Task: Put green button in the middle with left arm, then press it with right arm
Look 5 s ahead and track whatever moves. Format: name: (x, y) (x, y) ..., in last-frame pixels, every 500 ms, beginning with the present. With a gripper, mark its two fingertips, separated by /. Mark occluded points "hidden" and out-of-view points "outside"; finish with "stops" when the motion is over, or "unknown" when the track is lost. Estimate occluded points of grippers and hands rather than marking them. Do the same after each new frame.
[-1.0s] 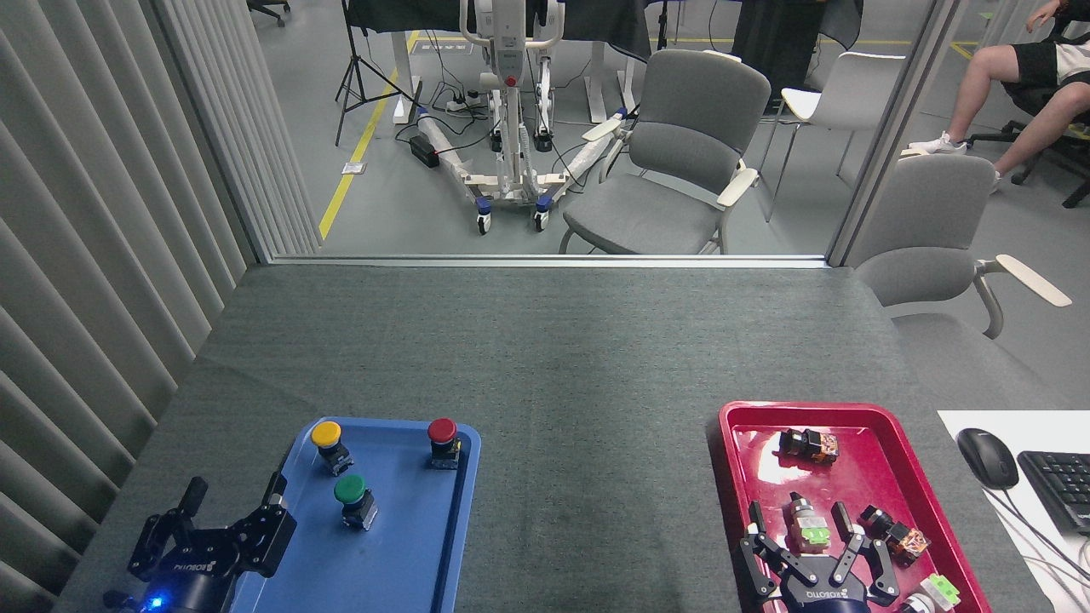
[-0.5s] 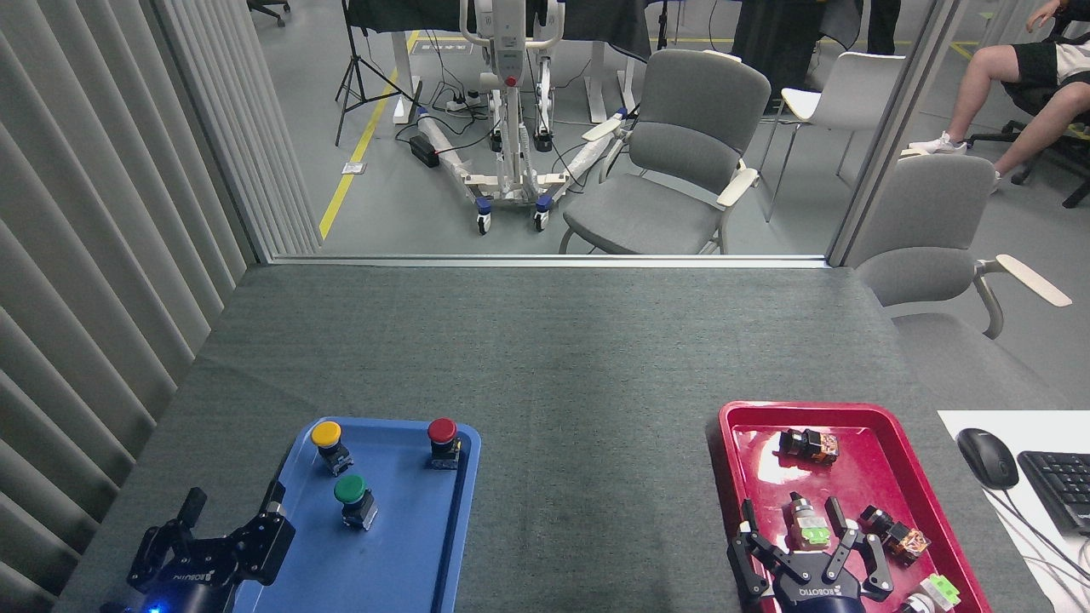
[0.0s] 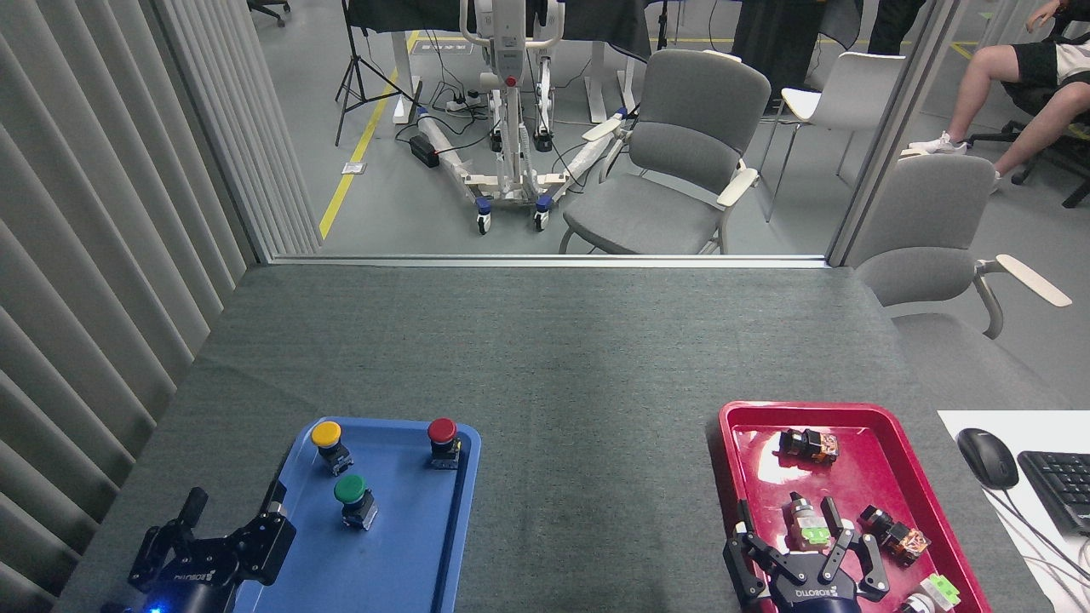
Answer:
green push button: (354, 502) (354, 502) (354, 502) (354, 502) (354, 502) (354, 502) (354, 502) (354, 502) (364, 499) (434, 500) (608, 524)
robot's left gripper: (203, 486)/(275, 478) (207, 485)/(279, 481) (209, 489)/(281, 485) (209, 496)/(281, 494) (228, 499)/(298, 499) (288, 506)/(354, 516) (320, 502)/(382, 514) (331, 493)/(381, 502) (360, 494)/(364, 495) (449, 477)/(449, 477) (623, 520)/(623, 520)
robot's right gripper: (821, 498)/(744, 502) (821, 494)/(744, 497) (809, 491)/(732, 495) (805, 493)/(728, 498) (805, 494)/(728, 499) (804, 494)/(726, 499) (805, 492)/(728, 497) (803, 490)/(726, 496) (803, 484)/(725, 491) (806, 479)/(728, 486) (811, 472)/(733, 479)

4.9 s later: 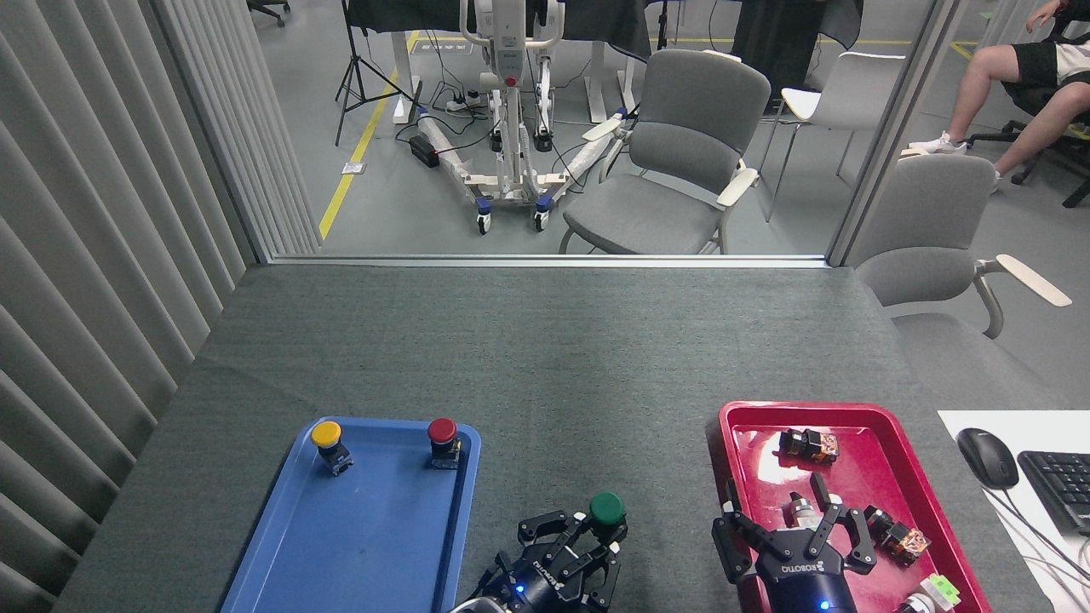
green push button: (606, 521) (615, 538) stops
robot's left gripper: (617, 512)/(617, 512) (594, 513)/(646, 559) (600, 503)/(653, 550) (370, 466)/(437, 483) (263, 487)/(340, 488) (224, 491)/(300, 484) (209, 502)/(285, 502) (217, 511)/(292, 513) (212, 515)/(288, 517) (198, 514)/(274, 516) (198, 514)/(275, 516)
robot's right gripper: (810, 473)/(732, 480) (808, 473)/(730, 480) (797, 469)/(727, 475) (703, 467)/(703, 467) (629, 494)/(629, 494) (623, 512)/(623, 512) (616, 516)/(616, 516) (656, 471)/(609, 480) (763, 465)/(695, 467) (794, 481)/(725, 483) (814, 496)/(743, 496)

